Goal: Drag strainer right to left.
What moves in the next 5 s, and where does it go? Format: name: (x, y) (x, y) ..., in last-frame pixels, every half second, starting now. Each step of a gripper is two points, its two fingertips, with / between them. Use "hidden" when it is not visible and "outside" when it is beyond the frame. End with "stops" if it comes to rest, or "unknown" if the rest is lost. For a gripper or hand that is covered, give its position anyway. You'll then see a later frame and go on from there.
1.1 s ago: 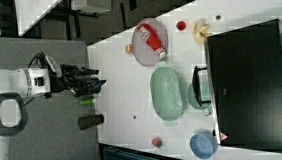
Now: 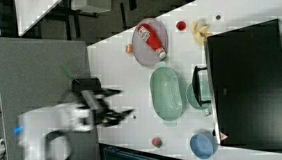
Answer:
green oval strainer: (166, 94) (166, 94) (166, 94) (164, 95) (161, 96) (157, 97) (147, 95) (141, 96) (134, 96) (128, 97) (123, 97)
black robot gripper: (122, 91)/(134, 110) (144, 85)/(152, 104) (163, 83)/(167, 101) (165, 88)/(168, 105) (160, 89)/(162, 106) (155, 90)/(157, 107) (147, 87)/(149, 103) (139, 88)/(141, 103) (132, 88)/(134, 104) (127, 89)/(129, 104) (124, 92)/(125, 106)

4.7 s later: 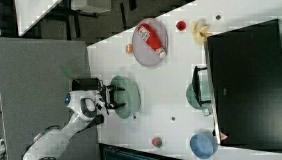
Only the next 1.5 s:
green oval strainer: (125, 97) (122, 97) (119, 98) (117, 98)
black robot gripper: (125, 90)/(126, 104) (124, 93)/(125, 107) (122, 97)/(123, 111) (121, 99)/(122, 113)

